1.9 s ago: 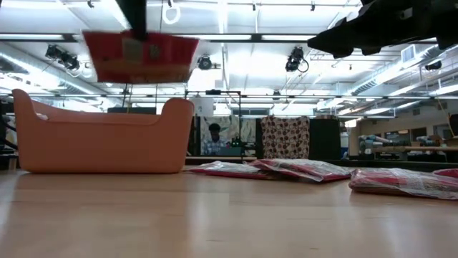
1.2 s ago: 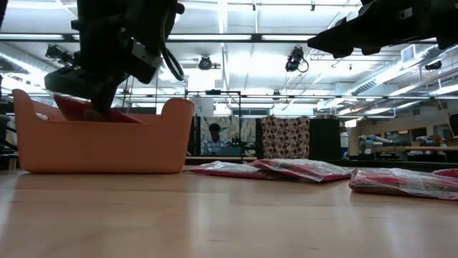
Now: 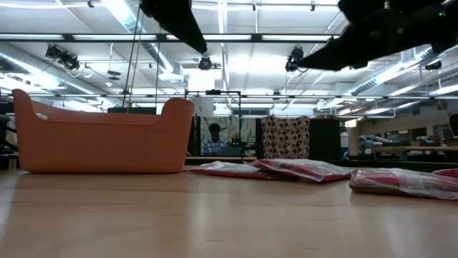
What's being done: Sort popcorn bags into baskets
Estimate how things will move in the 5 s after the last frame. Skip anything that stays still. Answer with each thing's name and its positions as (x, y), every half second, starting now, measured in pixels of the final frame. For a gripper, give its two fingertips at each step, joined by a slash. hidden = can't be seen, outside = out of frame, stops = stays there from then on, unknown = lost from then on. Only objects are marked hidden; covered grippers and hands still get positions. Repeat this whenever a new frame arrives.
red popcorn bag: (302, 169) (302, 169) (302, 169) (302, 169) (302, 168) (293, 166) (287, 166) stops
robot's left gripper: (208, 50)/(209, 48) (199, 63)/(194, 63) (171, 51)/(169, 51) (159, 19)/(156, 18) outside outside outside (145, 3)/outside (139, 16)/(137, 13) (133, 17)/(130, 13) (133, 17)/(130, 13)
robot's right gripper: (302, 62)/(297, 65) (267, 98)/(263, 98) (283, 140)/(271, 137) (292, 159)/(277, 158) (289, 168)/(284, 167) (274, 146)/(274, 145) (280, 132)/(278, 132) (264, 112)/(261, 108) (265, 114)/(265, 103) (279, 157)/(277, 139) (301, 176)/(293, 151)

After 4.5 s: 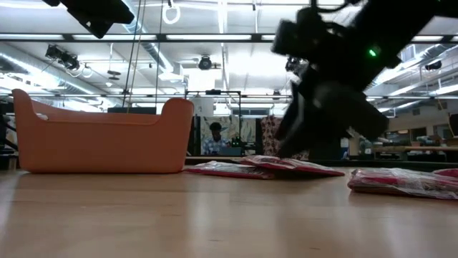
red popcorn bag: (287, 166) (286, 166) (286, 167) (281, 159) (271, 138) (245, 109) (223, 95) (209, 84) (177, 59) (141, 42) (122, 64)
robot's left gripper: (133, 17)/(130, 13) (133, 17)/(130, 13) (133, 17)/(130, 13) (133, 17)/(130, 13) (161, 48)/(156, 46) (188, 60)/(179, 57) (192, 48)/(182, 45) (185, 55)/(182, 54) (155, 36)/(155, 36) (113, 5)/(113, 5) (100, 59)/(100, 58)
robot's right gripper: (279, 157)/(277, 139) (301, 176)/(293, 151) (297, 179)/(289, 160) (294, 174)/(293, 171) (275, 125)/(275, 124) (247, 66)/(246, 66) (218, 22)/(218, 23) (205, 10)/(204, 14) outside/(252, 5) (292, 33)/(289, 47) (287, 27)/(284, 43)

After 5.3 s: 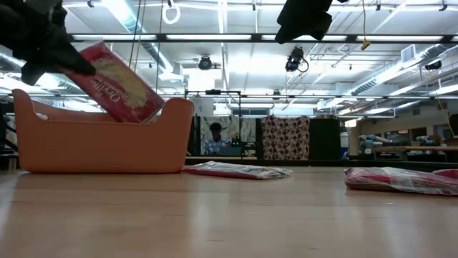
red popcorn bag: (404, 181) (404, 181) (404, 181) (404, 181) (404, 181) (404, 181) (403, 181) (401, 181) (398, 181) (387, 180) (375, 180)
red popcorn bag: (451, 175) (451, 175) (451, 175) (451, 175) (451, 175) (451, 175) (451, 175) (453, 174) (451, 169) (430, 148) (393, 148)
robot's left gripper: (96, 73)/(97, 72) (92, 84)/(96, 79) (92, 78)/(98, 73) (112, 65)/(114, 60) (127, 25)/(113, 9) (113, 30)/(94, 9) (112, 29)/(93, 7) (113, 28)/(93, 8) (113, 29)/(93, 8) (149, 57)/(138, 40) (208, 84)/(208, 59)
robot's right gripper: (281, 24)/(279, 41) (282, 24)/(279, 41) (282, 24)/(279, 40) (274, 27)/(272, 42) (252, 94)/(253, 94) (342, 146)/(325, 144) outside/(453, 136) outside outside (404, 127)/(404, 127) (375, 116)/(375, 116)

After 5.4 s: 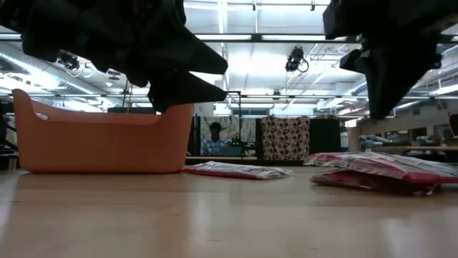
red popcorn bag: (386, 166) (386, 166) (386, 166) (386, 167) (386, 169) (384, 139) (359, 109) (313, 95) (263, 76) (215, 52) (166, 28)
robot's left gripper: (229, 96)/(232, 70) (225, 106)/(227, 85) (222, 113)/(221, 92) (219, 117)/(218, 99) (218, 117)/(214, 98) (234, 89)/(224, 82) (256, 62)/(248, 52) (257, 81)/(256, 79) (244, 79)/(244, 78) (202, 44)/(201, 42) (146, 19)/(146, 16)
robot's right gripper: (380, 119)/(376, 119) (418, 157)/(383, 145) (424, 173)/(379, 146) (396, 190)/(361, 156) (388, 190)/(380, 182) (370, 115)/(369, 115) (306, 54)/(305, 54) (248, 18)/(247, 19) (233, 1)/(231, 9) outside/(282, 4) outside/(291, 12)

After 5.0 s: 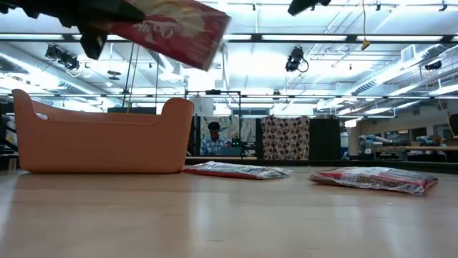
red popcorn bag: (373, 180) (373, 180) (373, 180) (373, 180) (373, 180) (373, 180) (373, 180) (372, 179) (351, 177) (322, 175) (322, 175)
red popcorn bag: (166, 28) (149, 60) (132, 93) (118, 119) stops
red popcorn bag: hidden hidden hidden hidden hidden hidden hidden hidden (436, 182) (417, 181) (417, 181)
robot's left gripper: (146, 19)/(146, 16) (123, 57)/(124, 55) (116, 81)/(117, 76) (117, 71)/(122, 59) (126, 47)/(123, 33) (146, 46)/(144, 34) (158, 40)/(153, 29) (158, 17)/(148, 2) (158, 15)/outside (157, 29)/(147, 13) (151, 31)/(138, 11)
robot's right gripper: outside/(291, 12) (301, 22)/(296, 33) (299, 17)/(294, 31) (291, 10)/(286, 25) (297, 67)/(293, 74) (366, 113)/(355, 115) outside outside (378, 141)/(368, 136) outside/(428, 142) outside/(457, 161)

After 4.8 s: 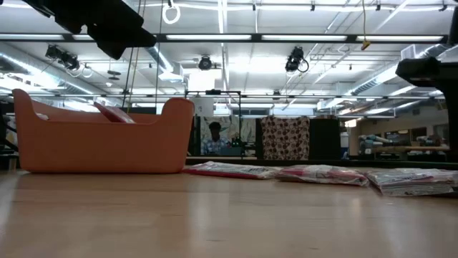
red popcorn bag: (417, 181) (415, 180) (408, 171) (387, 136) (342, 86) (292, 58) (244, 47) (197, 40) (152, 47) (133, 69) (130, 100)
robot's left gripper: (157, 41)/(146, 25) (140, 33)/(122, 12) (148, 45)/(131, 29) (193, 66)/(174, 54) (257, 50)/(249, 51) (263, 66)/(260, 57) (250, 43)/(249, 40) (170, 25)/(168, 21) (142, 24)/(143, 20) (117, 82)/(120, 79) (116, 85)/(124, 80)
robot's right gripper: outside/(454, 154) outside/(455, 175) outside outside (371, 50)/(370, 51) outside outside/(295, 8) (306, 15)/(303, 28) (303, 34)/(300, 46) (299, 29)/(296, 41) (298, 27)/(295, 40)

